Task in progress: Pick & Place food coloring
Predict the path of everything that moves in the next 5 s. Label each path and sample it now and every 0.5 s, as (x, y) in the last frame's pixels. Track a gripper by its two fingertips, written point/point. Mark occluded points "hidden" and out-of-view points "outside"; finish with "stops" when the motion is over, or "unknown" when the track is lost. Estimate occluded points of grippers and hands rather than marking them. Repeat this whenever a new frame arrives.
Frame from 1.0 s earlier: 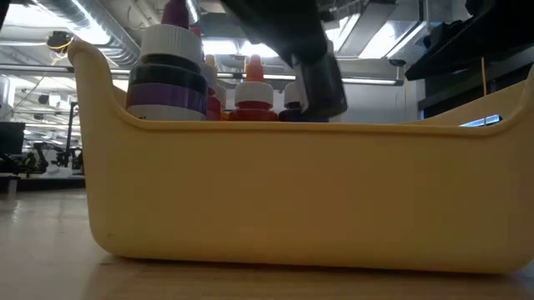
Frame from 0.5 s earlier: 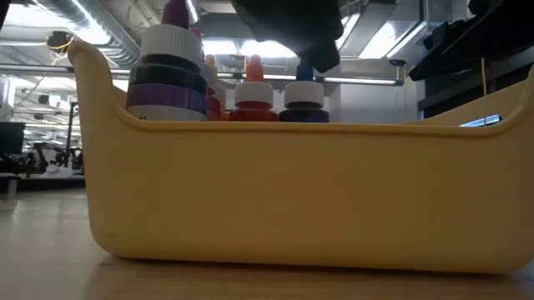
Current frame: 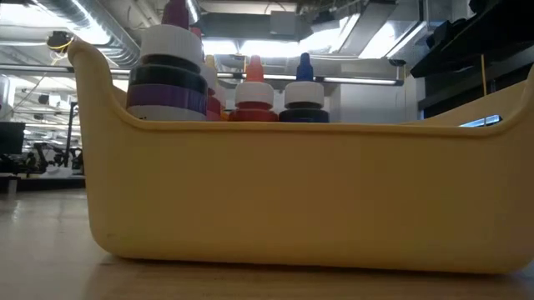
robot's left gripper: outside outside (157, 71)/(148, 63) (141, 60)/(131, 50) (137, 62)/(129, 53) (145, 69)/(139, 62) (147, 72)/(143, 66) stops
robot's right gripper: (439, 54)/(411, 69) (439, 84)/(420, 94) (452, 66)/(431, 82) (449, 70)/(431, 83) (453, 65)/(436, 78) (467, 38)/(441, 54) (457, 41)/(430, 56) (442, 51)/(423, 63) stops

